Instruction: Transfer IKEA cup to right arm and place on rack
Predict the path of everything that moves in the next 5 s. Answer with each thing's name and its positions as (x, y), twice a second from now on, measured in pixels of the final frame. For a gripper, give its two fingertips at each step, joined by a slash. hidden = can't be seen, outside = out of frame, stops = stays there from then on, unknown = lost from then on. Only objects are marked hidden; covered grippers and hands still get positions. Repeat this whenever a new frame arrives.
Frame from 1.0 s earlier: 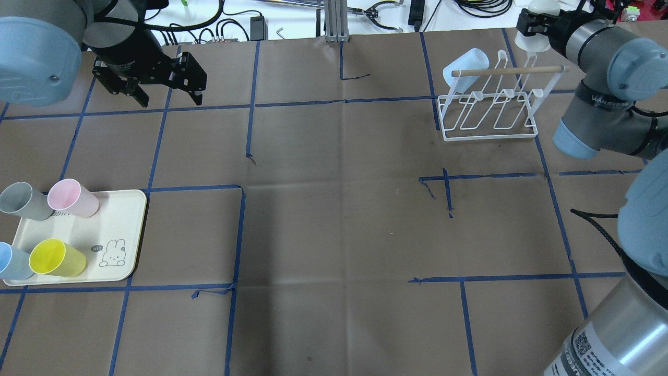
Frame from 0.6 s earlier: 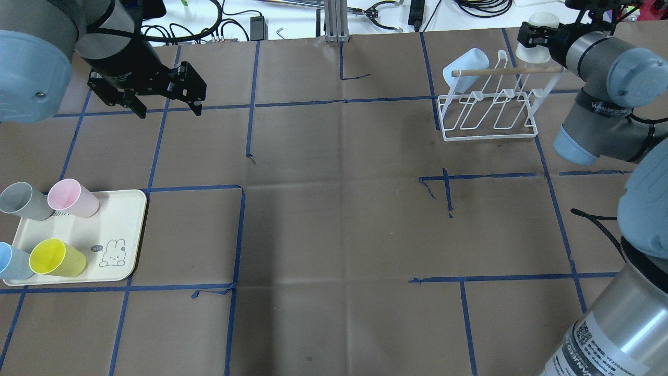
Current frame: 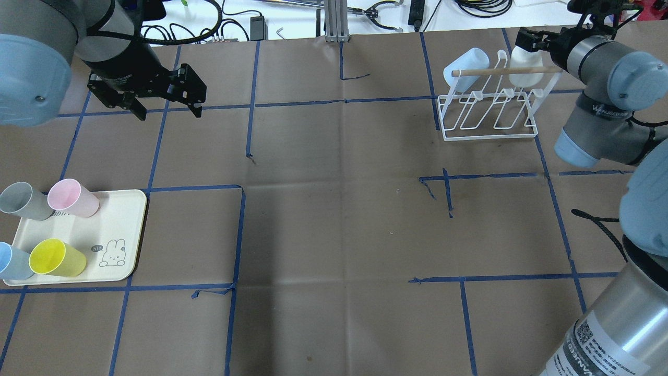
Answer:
robot's right gripper: (523, 30)/(560, 30) (529, 17)/(569, 17) (535, 4)/(577, 4) (520, 32)/(560, 39) (493, 75)/(534, 84) (481, 108)/(527, 116) (466, 136)/(519, 140) (457, 132)/(514, 133) stops

